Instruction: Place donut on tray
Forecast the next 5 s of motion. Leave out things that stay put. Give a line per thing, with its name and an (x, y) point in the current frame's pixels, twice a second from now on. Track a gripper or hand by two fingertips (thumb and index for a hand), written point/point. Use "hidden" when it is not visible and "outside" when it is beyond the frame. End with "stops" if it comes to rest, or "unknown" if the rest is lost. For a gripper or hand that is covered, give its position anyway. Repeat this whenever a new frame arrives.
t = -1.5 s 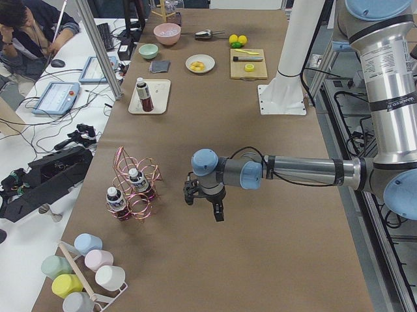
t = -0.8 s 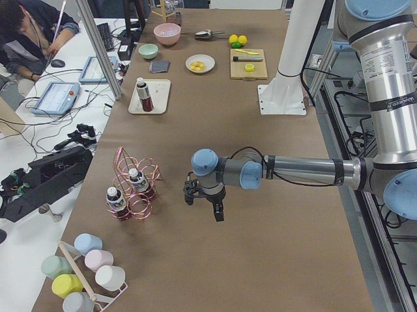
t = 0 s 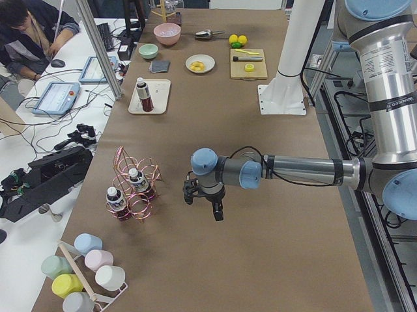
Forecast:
white round plate: (200, 63) (200, 63) (200, 63) (200, 63) (200, 63) (200, 63) (200, 63) (199, 63) (198, 64) (193, 65) (178, 69)
yellow donut: (197, 66) (197, 66) (197, 66) (197, 66) (197, 66) (197, 66) (197, 66) (196, 66) (195, 67) (190, 69) (173, 72)
robot's right gripper: (212, 5)/outside (213, 5)/outside (211, 5)/outside (205, 15)/(205, 11) (200, 35)/(201, 30) (200, 52)/(203, 47) (202, 58)/(205, 53) (204, 61)/(206, 58) (205, 61)/(205, 60) (203, 58)/(203, 58) (193, 58)/(194, 58)

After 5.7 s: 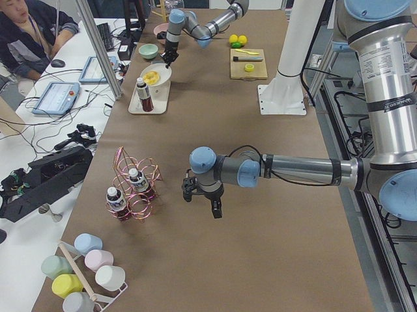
white round plate: (156, 75) (154, 80) (153, 85) (152, 90) stops
yellow donut: (150, 78) (150, 82) (149, 86) (148, 90) stops
human hand on the right: (53, 49)/(51, 56) (52, 49)/(50, 56) (52, 49)/(50, 55) (51, 49)/(49, 55) (50, 46)/(48, 53) (49, 44)/(46, 50) (49, 43)/(46, 48) (48, 41)/(45, 45) stops
robot's right gripper: (171, 70)/(172, 70) (170, 77)/(170, 77) (167, 83)/(167, 83) (164, 83)/(169, 82) (165, 77)/(175, 74) (179, 60)/(187, 56) (194, 35)/(199, 31) (204, 19)/(206, 14) (209, 12)/(209, 6) stops

